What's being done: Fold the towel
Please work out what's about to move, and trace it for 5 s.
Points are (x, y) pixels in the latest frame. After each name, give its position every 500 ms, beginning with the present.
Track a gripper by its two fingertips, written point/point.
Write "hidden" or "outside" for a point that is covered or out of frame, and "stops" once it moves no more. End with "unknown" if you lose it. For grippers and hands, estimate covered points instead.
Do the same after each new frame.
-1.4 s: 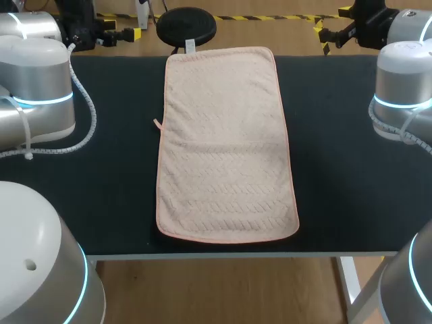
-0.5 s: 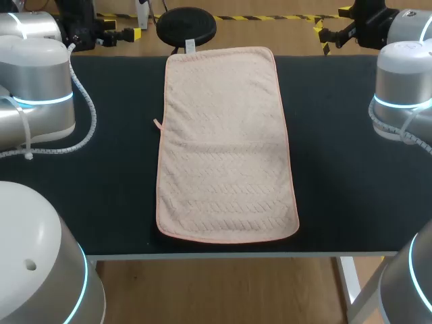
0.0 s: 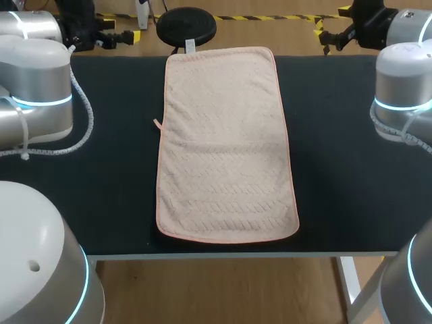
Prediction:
robot's left gripper: (117, 23)/(139, 33) (131, 25)/(152, 41) (147, 37)/(165, 57) (157, 58)/(164, 81) (160, 74)/(166, 98) (170, 90)/(174, 114) (171, 97)/(175, 121) (174, 102)/(177, 126) (177, 103)/(178, 127) (176, 105)/(176, 129) (176, 109)/(176, 133)
robot's right gripper: (313, 34)/(335, 13) (310, 39)/(327, 12) (302, 52)/(315, 25) (301, 69)/(309, 42) (296, 85)/(303, 59) (295, 93)/(302, 68) (293, 101)/(304, 79) (293, 112)/(299, 89) (290, 114)/(289, 91) (281, 118)/(279, 97) (278, 123)/(274, 102)

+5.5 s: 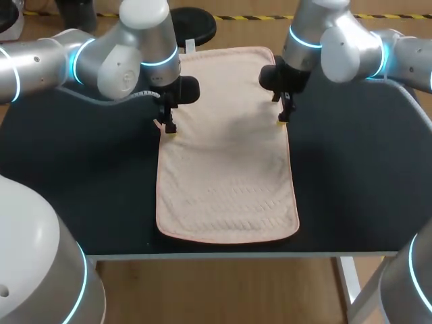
pink towel: (225, 147) (225, 147) (225, 147) (225, 147) (225, 146) (225, 142) (227, 137) (230, 128) (230, 99) (229, 70) (223, 43)
robot's left gripper: (177, 110)/(175, 134) (177, 112)/(175, 135) (178, 112)/(176, 135) (178, 114)/(176, 136) (178, 121)/(177, 129) (179, 120)/(179, 121) (179, 101)/(179, 101) (178, 73)/(178, 73) (175, 42)/(175, 43) (171, 1)/(171, 2) outside
robot's right gripper: (278, 127)/(274, 106) (278, 128)/(274, 107) (278, 128)/(273, 109) (277, 129)/(273, 109) (275, 123)/(273, 113) (276, 114)/(276, 113) (281, 92)/(281, 91) (285, 65)/(285, 64) (291, 35)/(291, 35) (297, 1)/(297, 0) outside

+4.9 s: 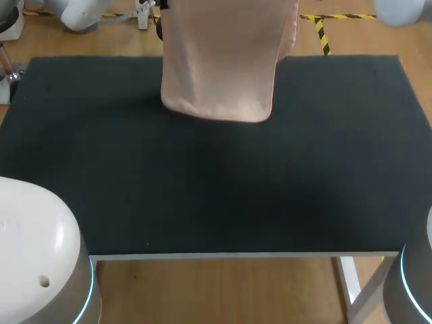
pink towel: (223, 47) (226, 24) (237, 30) (248, 37) (252, 51) (251, 74) (250, 99) (249, 117) (248, 117) (248, 108) (247, 109)
robot's left gripper: outside outside outside outside (198, 7)/(199, 7) (193, 51)/(193, 51) (190, 92)/(190, 93) (191, 117)/(191, 117) (187, 112)/(187, 113) (190, 91)/(190, 91) (188, 94)/(188, 94)
robot's right gripper: outside outside outside outside outside (311, 35)/(311, 34) (309, 70)/(309, 69) (304, 92)/(304, 92) (303, 94)/(303, 93) (303, 80)/(303, 80) (296, 86)/(296, 85)

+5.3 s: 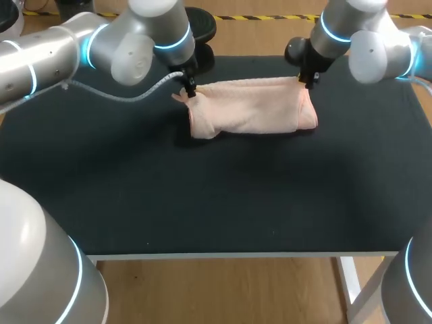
robot's left gripper: (194, 90)/(194, 91) (195, 81)/(199, 92) (179, 69)/(191, 89) (166, 66)/(168, 90) stops
robot's right gripper: (299, 84)/(299, 83) (299, 86)/(300, 77) (297, 84)/(305, 61) (299, 77)/(310, 53) (299, 76)/(310, 53) (299, 76)/(311, 53) (299, 76)/(311, 53) (293, 74)/(305, 52) (291, 61)/(306, 50) (301, 72)/(314, 74) (299, 88)/(311, 98)

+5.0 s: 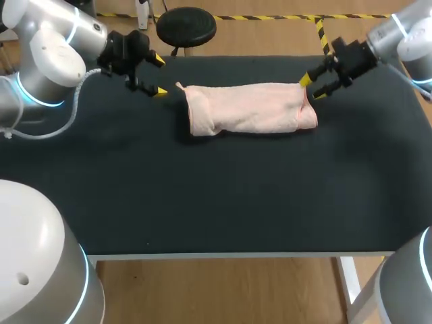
pink towel: (249, 109) (249, 109) (249, 109) (249, 109) (249, 109) (249, 108) (248, 107) (244, 107) (238, 104) (236, 104) (233, 105)
robot's right gripper: (299, 88)/(311, 98) (301, 93)/(314, 103) (298, 97)/(312, 108) (296, 99)/(309, 110) (289, 100)/(302, 112) (289, 102)/(297, 109) (291, 96)/(292, 97) (270, 84)/(270, 84) (246, 82)/(247, 82) (243, 77)/(244, 77) (224, 95)/(224, 94)

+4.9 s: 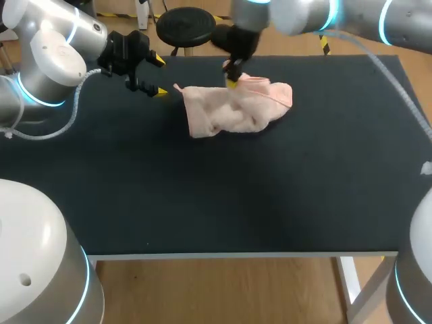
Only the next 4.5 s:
robot's right gripper: (231, 89)/(231, 89) (208, 106)/(208, 105) (199, 108)/(201, 100) (207, 79)/(220, 60) (252, 50)/(270, 44) (272, 62)/(292, 70) (274, 75)/(292, 94) (269, 85)/(286, 106) (270, 93)/(276, 99) (264, 86)/(265, 86)

